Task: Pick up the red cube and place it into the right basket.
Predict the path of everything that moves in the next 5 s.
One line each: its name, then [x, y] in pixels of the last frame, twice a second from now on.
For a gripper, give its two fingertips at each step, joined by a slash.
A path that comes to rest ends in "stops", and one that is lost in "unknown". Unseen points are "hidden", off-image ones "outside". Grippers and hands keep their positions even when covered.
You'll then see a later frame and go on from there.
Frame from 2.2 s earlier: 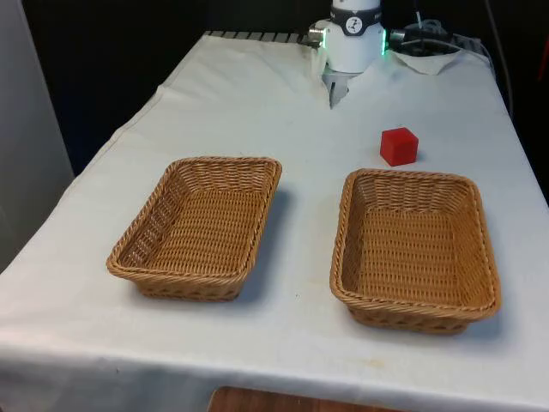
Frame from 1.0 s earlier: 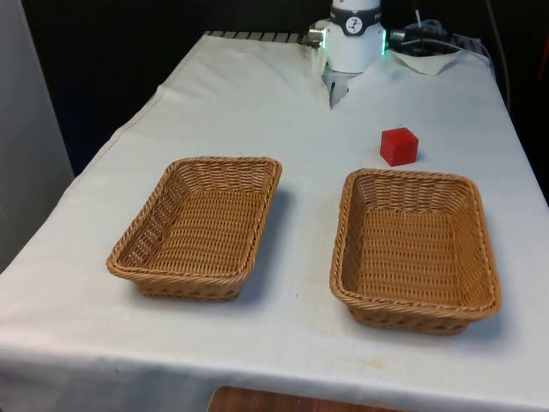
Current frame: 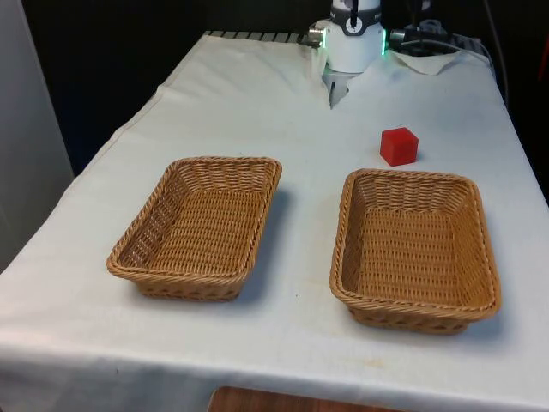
red cube: [399, 147] [399, 147] [399, 147] [399, 147] [399, 147] [399, 147] [399, 147] [400, 146] [402, 140] [406, 124] [407, 104]
black two-finger gripper: [353, 27]/[416, 24] [362, 51]/[422, 49] [368, 73]/[424, 70] [377, 99]/[431, 96] [382, 119]/[433, 115] [378, 134]/[428, 131] [377, 144]/[426, 141] [380, 149]/[421, 144] [387, 145]/[418, 138] [390, 129]/[422, 121] [390, 111]/[424, 102]

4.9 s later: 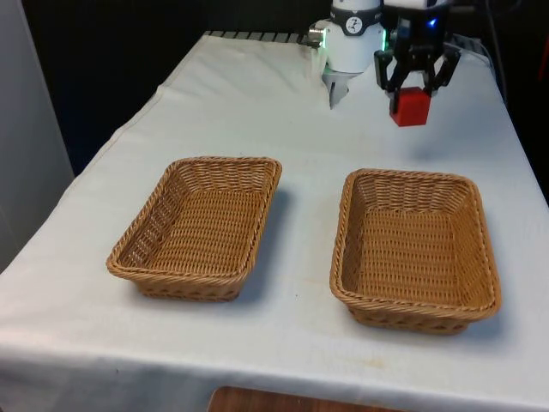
red cube: [410, 106] [396, 96] [379, 89] [352, 96] [322, 107] [294, 118] [265, 127] [237, 139] [211, 159] [196, 179] [192, 192]
black two-finger gripper: [393, 113]/[426, 104] [378, 103]/[413, 94] [361, 95]/[397, 86] [332, 101]/[370, 94] [303, 112]/[342, 108] [274, 123]/[313, 123] [246, 132]/[284, 135] [217, 143]/[255, 148] [192, 161]/[229, 167] [177, 180]/[214, 187] [172, 189]/[212, 197]

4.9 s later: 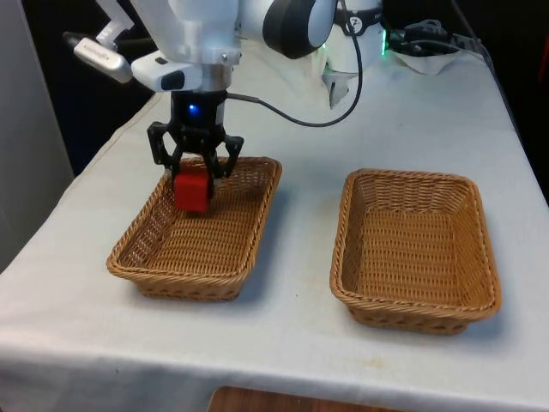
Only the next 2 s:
black two-finger gripper: [174, 191]/[210, 198] [161, 182]/[220, 193] [156, 163]/[216, 176] [168, 141]/[230, 154] [195, 123]/[260, 136]

